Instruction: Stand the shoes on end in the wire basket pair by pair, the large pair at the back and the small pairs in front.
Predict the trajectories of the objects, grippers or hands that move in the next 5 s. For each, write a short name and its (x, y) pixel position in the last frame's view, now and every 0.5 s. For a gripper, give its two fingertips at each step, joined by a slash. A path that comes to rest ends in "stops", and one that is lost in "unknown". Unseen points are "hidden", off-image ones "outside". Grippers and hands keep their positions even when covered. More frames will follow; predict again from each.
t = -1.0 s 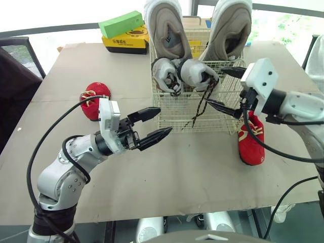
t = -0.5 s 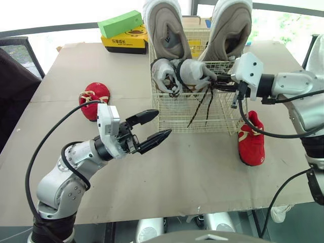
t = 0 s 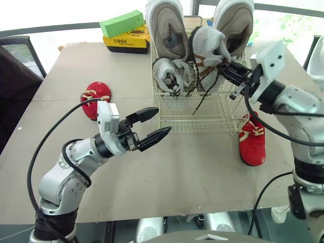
small grey-white sneaker with dark laces: (209, 57) (212, 74) (213, 85) (213, 85) (217, 86) (220, 86) stops
small red shoe: (96, 101) (96, 101) (96, 101) (97, 94) (102, 76) (112, 66) (145, 89) (164, 96) (161, 85) (169, 76) (182, 75)
small red shoe: (251, 139) (251, 139) (250, 139) (251, 139) (253, 140) (255, 141) stops
left gripper: (159, 109)/(172, 128) (157, 108)/(170, 127) (127, 109)/(142, 119) (86, 105)/(103, 103) (93, 92)/(105, 91) (104, 85)/(111, 83) (131, 98)/(132, 94) (139, 106)/(142, 104) (138, 100)/(145, 102) (159, 83)/(163, 85) (168, 78)/(172, 84)
right gripper: (220, 63)/(218, 68) (233, 75)/(220, 82) (232, 90)/(217, 108) (216, 100)/(207, 132) (208, 95)/(199, 129) (198, 90)/(191, 123) (180, 86)/(180, 109) (172, 78)/(174, 93) (175, 73)/(173, 84) (194, 84)/(186, 100) (233, 103)/(218, 129)

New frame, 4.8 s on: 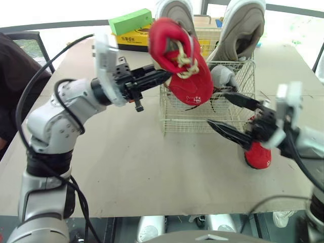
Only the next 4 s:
small grey-white sneaker with dark laces: (223, 86) (220, 86) (220, 86) (219, 87) (222, 87) (218, 86) stops
small red shoe: (182, 62) (182, 91) (185, 106) stops
small red shoe: (258, 141) (256, 141) (256, 141) (255, 141) (261, 140) (261, 93) (237, 80) (223, 98) (222, 106)
left gripper: (168, 70)/(173, 74) (165, 85)/(171, 96) (164, 91)/(172, 113) (188, 130)/(193, 158) (189, 132)/(195, 161) (182, 123)/(189, 148) (175, 116)/(184, 139) (173, 118)/(184, 139) (175, 120)/(185, 141)
right gripper: (222, 94)/(207, 120) (246, 112)/(230, 138) (258, 116)/(240, 136) (280, 128)/(263, 136) (268, 133)/(266, 136) (273, 92)/(270, 95) (251, 84)/(247, 88) (238, 106)/(231, 110) (238, 116)/(228, 121)

